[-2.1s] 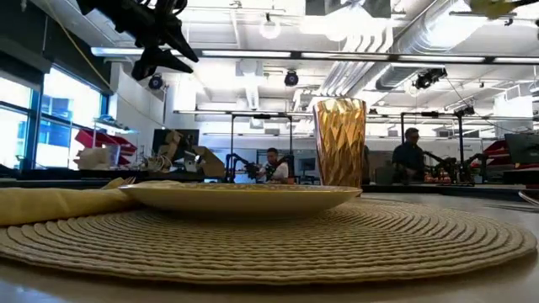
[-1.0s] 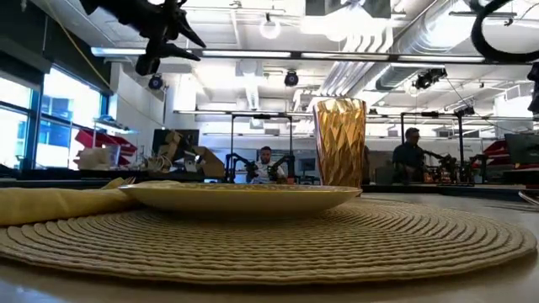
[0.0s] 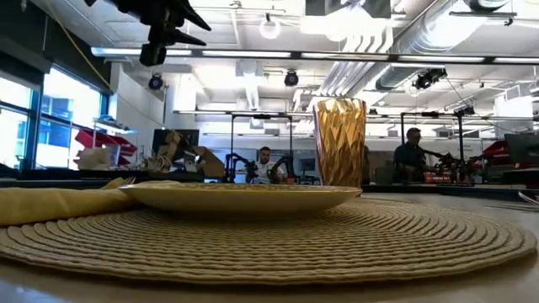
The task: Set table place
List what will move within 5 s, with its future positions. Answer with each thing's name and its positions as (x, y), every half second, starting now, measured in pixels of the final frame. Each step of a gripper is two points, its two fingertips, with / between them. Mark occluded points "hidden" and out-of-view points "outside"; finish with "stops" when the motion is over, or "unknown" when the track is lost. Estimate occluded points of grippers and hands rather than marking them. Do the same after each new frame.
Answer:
copper table knife: (515, 207) (503, 208) (496, 208) (493, 206) (489, 206) (486, 206) (485, 206) (495, 212) (494, 213) (481, 206) (478, 205)

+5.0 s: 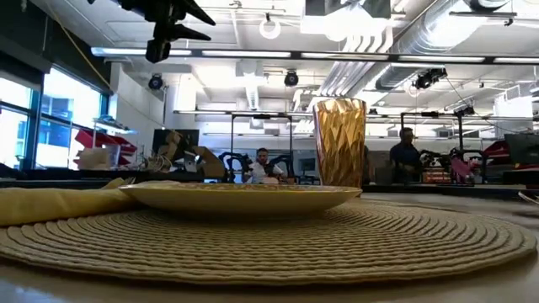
copper table knife: (478, 205) (473, 211) (467, 210) (461, 213) (453, 211) (436, 194) (406, 162) (390, 177) (382, 197) (388, 214) (390, 214)
round woven placemat: (263, 239) (263, 239) (263, 239) (263, 239) (233, 237) (235, 235) (235, 235) (235, 235) (235, 235) (239, 235) (241, 235)
yellow-rimmed plate: (241, 199) (241, 199) (241, 199) (241, 199) (211, 198) (217, 198) (217, 198) (217, 198) (217, 198) (221, 198) (223, 199)
yellow cloth napkin: (72, 203) (72, 203) (72, 203) (72, 203) (57, 201) (60, 202) stops
copper fork: (116, 184) (116, 184) (116, 184) (116, 184) (98, 183) stops
left gripper: (215, 24)/(211, 39) (216, 24)/(211, 38) (216, 23)/(212, 37) (216, 23)/(213, 37) (218, 19)/(214, 35) (218, 19)/(214, 34) (218, 19)/(214, 34) (219, 18)/(214, 33) (220, 14)/(216, 29) (223, 5)/(221, 20) (224, 2)/(221, 18)
right gripper: outside outside outside outside outside (497, 190)/(507, 200) (392, 152)/(406, 161) (379, 170)/(388, 177) (369, 190)/(381, 197) (376, 176)/(408, 191) outside

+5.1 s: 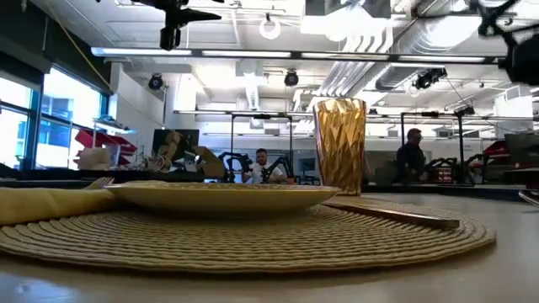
copper spoon: (531, 198) (531, 198) (501, 171) (471, 144) (438, 150) (402, 180) (381, 197) (381, 200) (382, 205) stops
left gripper: (224, 2)/(221, 18) (225, 1)/(222, 17) (217, 0)/(214, 10) (209, 0)/(205, 3) (203, 0)/(199, 0) (197, 0)/(193, 0) stops
right gripper: outside outside outside (452, 132)/(462, 132) (425, 149)/(435, 149) (380, 177)/(389, 177) (353, 194)/(363, 194) (352, 194)/(367, 195) (373, 152)/(392, 151) (413, 71)/(422, 60) (421, 35)/(421, 13)

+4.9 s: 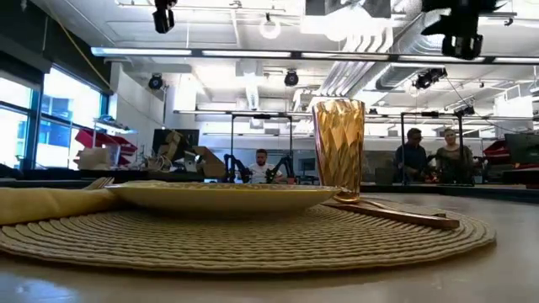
left gripper: (194, 0)/(190, 0) (201, 0)/(197, 1) (207, 0)/(204, 3) (207, 1)/(204, 6) (207, 7)/(205, 20) (207, 10)/(205, 22) (165, 4)/(164, 9) (138, 14)/(138, 18) (142, 51)/(145, 61) (144, 74)/(147, 85) (144, 74)/(147, 85)
right gripper: (421, 34)/(420, 10) (421, 43)/(426, 23) (417, 52)/(424, 39) (411, 87)/(412, 82) (414, 107)/(414, 102) stops

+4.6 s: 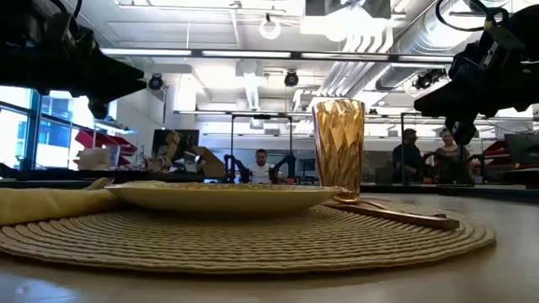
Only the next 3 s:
right gripper: (414, 107)/(414, 102) (412, 108)/(413, 102) (418, 98)/(419, 93) (429, 83)/(429, 77) (439, 68)/(440, 62) (443, 63)/(444, 56) (443, 63)/(444, 56)

